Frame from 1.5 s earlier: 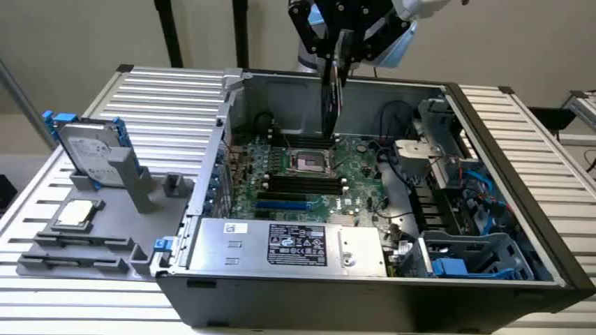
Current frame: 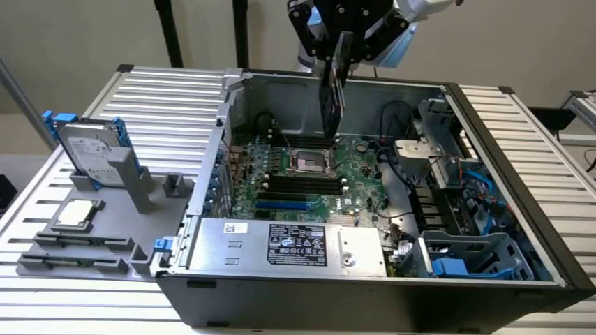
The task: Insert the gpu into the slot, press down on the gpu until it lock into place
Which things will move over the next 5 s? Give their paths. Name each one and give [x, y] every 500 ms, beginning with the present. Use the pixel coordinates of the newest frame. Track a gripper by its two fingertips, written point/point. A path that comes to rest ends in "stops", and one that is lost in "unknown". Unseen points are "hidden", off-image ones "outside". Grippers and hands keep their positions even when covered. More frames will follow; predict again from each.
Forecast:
graphics card: [331, 87] [329, 88] [328, 90] [327, 91] [325, 94] [323, 97] [321, 99] [319, 101] [319, 105] [318, 108] [318, 111]
black two-finger gripper: [328, 82]/[339, 83] [327, 83]/[338, 84] [325, 85]/[336, 85] [324, 87]/[335, 86] [322, 89]/[333, 87] [322, 92]/[332, 89] [321, 94]/[331, 91] [320, 96]/[330, 93] [320, 98]/[329, 95] stops

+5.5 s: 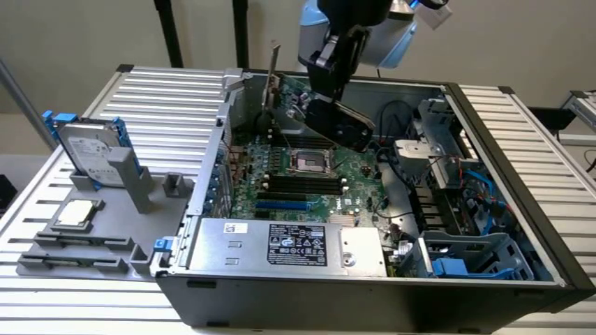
graphics card: [319, 114] [320, 116] [321, 118] [322, 120] [322, 123] [322, 126] [319, 130] [313, 134] [308, 139] [303, 145] [298, 150]
black two-finger gripper: [324, 103]/[330, 99] [327, 105]/[332, 100] [330, 106]/[334, 101] [333, 107]/[336, 102] [337, 109]/[338, 105] [339, 112]/[340, 108] [336, 117]/[337, 113] [328, 123]/[329, 119] [321, 130]/[322, 125] [315, 136]/[316, 131] [309, 142]/[310, 137]

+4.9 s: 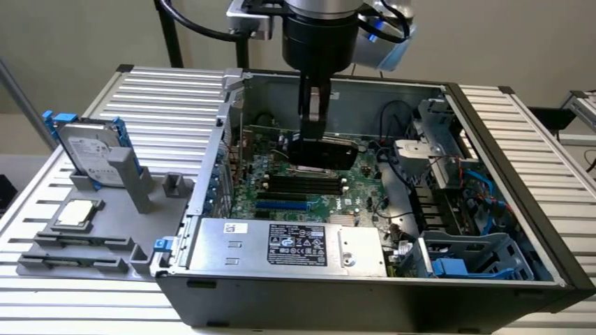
graphics card: [299, 149] [294, 153] [291, 157] [291, 161] [290, 166] [289, 171] [289, 174] [288, 177] [286, 179] [285, 182] [283, 184]
black two-finger gripper: [310, 140]/[311, 136] [303, 146]/[303, 141] [298, 151]/[299, 146] [299, 155]/[300, 151] [299, 161]/[300, 156] [298, 166]/[299, 161] [297, 170]/[298, 166] [296, 174]/[297, 169] [294, 177]/[295, 172] [293, 180]/[294, 175] [290, 183]/[291, 178]

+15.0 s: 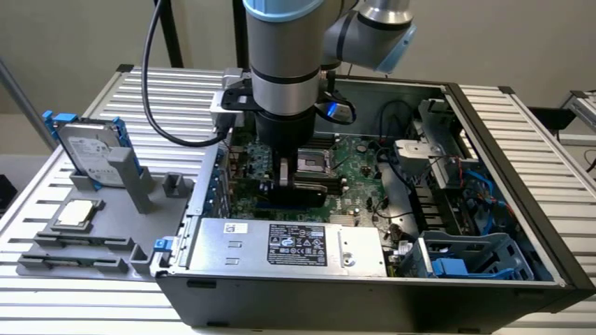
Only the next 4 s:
black two-finger gripper: [284, 194]/[285, 189] [284, 194]/[285, 189] [284, 195]/[285, 190] [284, 196]/[285, 190] [284, 195]/[285, 189] [284, 191]/[285, 183] [285, 187]/[285, 177] [285, 184]/[286, 172] [285, 181]/[286, 167]

